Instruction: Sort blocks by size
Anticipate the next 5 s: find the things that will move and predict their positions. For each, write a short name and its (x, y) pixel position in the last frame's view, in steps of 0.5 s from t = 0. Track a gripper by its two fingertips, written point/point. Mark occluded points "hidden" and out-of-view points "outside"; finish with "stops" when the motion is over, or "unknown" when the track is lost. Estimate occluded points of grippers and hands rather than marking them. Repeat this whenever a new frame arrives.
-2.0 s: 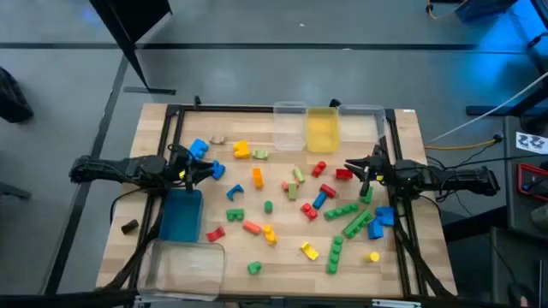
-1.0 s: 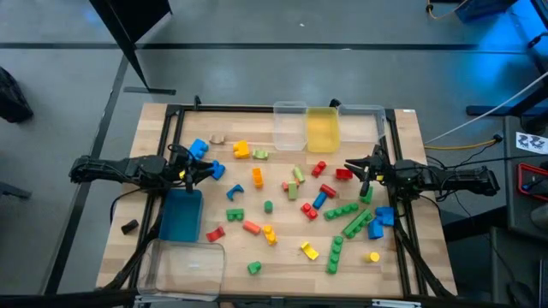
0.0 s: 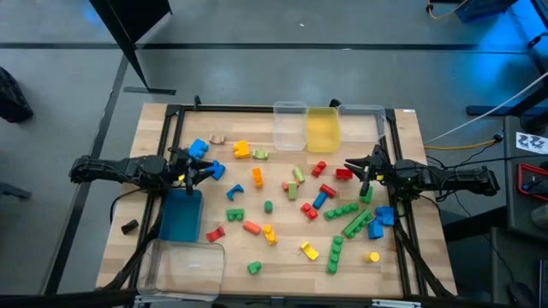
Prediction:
robot's left gripper: (214, 165)/(215, 172) (214, 161)/(215, 167) (213, 151)/(215, 158) (232, 157)/(233, 166) (228, 166)/(228, 174) (220, 161)/(222, 169) (209, 178)/(215, 182) (208, 178)/(215, 179) (207, 182)/(215, 181) (207, 176)/(214, 174) (209, 170)/(216, 167)

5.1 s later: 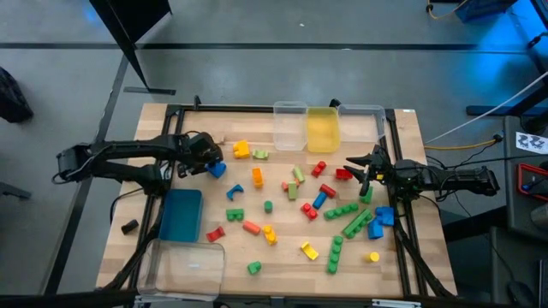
small blue studded block: (216, 169) (217, 169) (220, 167) (223, 163) (227, 161) (232, 159) (235, 161) (238, 162) (239, 162) (229, 165) (200, 183)
robot's left gripper: (209, 169)/(216, 166) (209, 170)/(216, 167) (213, 168)/(220, 164) (214, 161)/(221, 159) (221, 158)/(228, 156) (227, 155)/(233, 154) (231, 158)/(233, 157) (237, 157)/(238, 157) (239, 156)/(239, 156) (229, 164)/(229, 164) (202, 175)/(202, 175)

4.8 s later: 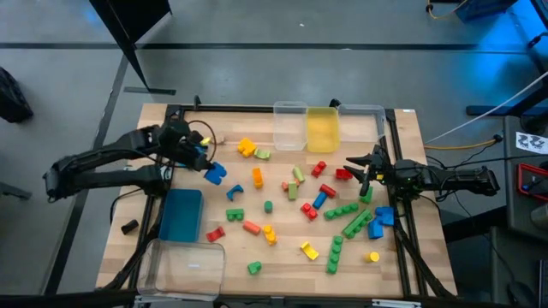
small blue studded block: (215, 173) (178, 198) (182, 205) stops
orange-yellow studded block: (258, 178) (258, 178) (258, 178) (258, 178) (258, 178) (258, 178) (258, 178) (258, 178) (255, 179) (245, 185) (215, 195)
robot's left gripper: (214, 168)/(214, 168) (182, 193)/(182, 193) (182, 198)/(183, 198) (185, 197)/(191, 200) (222, 189)/(226, 191) (239, 177)/(245, 177) (250, 169)/(256, 168) (251, 174)/(257, 174) (253, 175)/(256, 175) (264, 174)/(265, 174) (206, 197)/(207, 197)

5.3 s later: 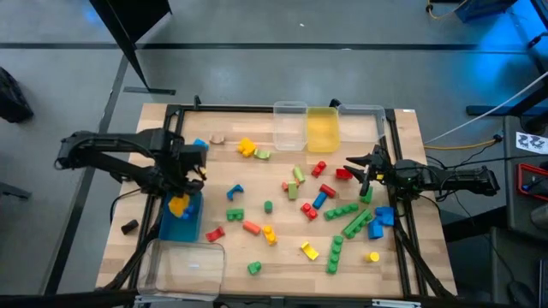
orange-yellow studded block: (179, 204) (190, 207) (194, 204) stops
red two-stud block: (343, 174) (343, 174) (343, 174) (343, 174) (343, 174) (343, 174) (343, 174) hidden (337, 166) (331, 152) (326, 138)
robot's left gripper: (180, 199)/(181, 199) (174, 200)/(181, 203) (190, 199)/(195, 203) (208, 190)/(212, 195) (218, 179)/(222, 184) (219, 179)/(222, 184) (218, 179)/(222, 184) (219, 177)/(222, 183) (228, 173)/(231, 178) (235, 167)/(237, 174) (235, 167)/(238, 174)
robot's right gripper: (343, 166)/(346, 159) (343, 166)/(346, 159) (347, 167)/(349, 160) (344, 180)/(345, 172) (342, 184)/(343, 177) (343, 179)/(346, 172) (345, 180)/(347, 173) (347, 180)/(347, 179) (333, 164)/(333, 164) (327, 139)/(328, 138) (329, 137)/(331, 129)

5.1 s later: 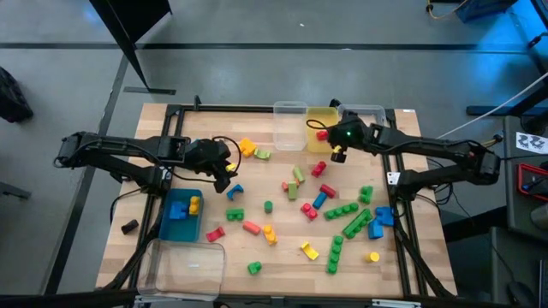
red two-stud block: (319, 169) (319, 169) hidden hidden hidden hidden hidden hidden hidden hidden (322, 132)
robot's left gripper: (235, 167)/(238, 174) (235, 167)/(237, 174) (235, 167)/(237, 174) (235, 167)/(237, 174) (235, 167)/(237, 174) (235, 167)/(238, 174) (235, 167)/(237, 174) (235, 167)/(238, 174) (246, 167)/(247, 174) (257, 191)/(258, 199) (263, 203)/(262, 210)
robot's right gripper: (328, 137)/(330, 130) (322, 167)/(320, 158) (319, 176)/(317, 169) (316, 174)/(314, 166) (316, 172)/(314, 164) (313, 174)/(311, 168) (311, 174)/(309, 168) (317, 146)/(315, 140) (325, 135)/(324, 128) (324, 133)/(323, 124) (322, 134)/(322, 120)

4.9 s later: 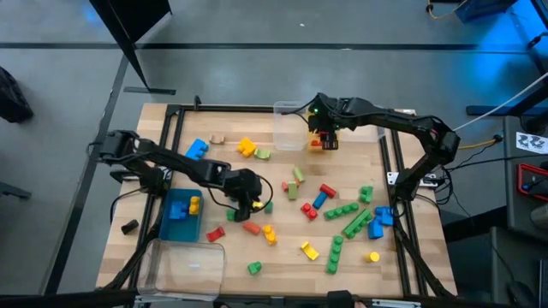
small green wedge block: (268, 207) (268, 207) (269, 206) (270, 204) (271, 203) (278, 177) (285, 151) (292, 132) (295, 139) stops
robot's left gripper: (260, 203)/(260, 210) (263, 200)/(263, 207) (268, 199)/(267, 211) (273, 202)/(272, 214) (280, 197)/(280, 203) (300, 148)/(301, 154) (289, 117)/(292, 124) (288, 114)/(293, 122) (279, 112)/(284, 122) (270, 122)/(274, 131) (270, 128)/(273, 137)
robot's right gripper: (322, 134)/(322, 120) (322, 134)/(322, 121) (323, 133)/(323, 120) (323, 133)/(324, 119) (330, 127)/(332, 113) (326, 140)/(329, 127) (318, 153)/(323, 142) (308, 175)/(309, 160) (304, 191)/(295, 180) (299, 190)/(287, 184) (297, 190)/(286, 185)

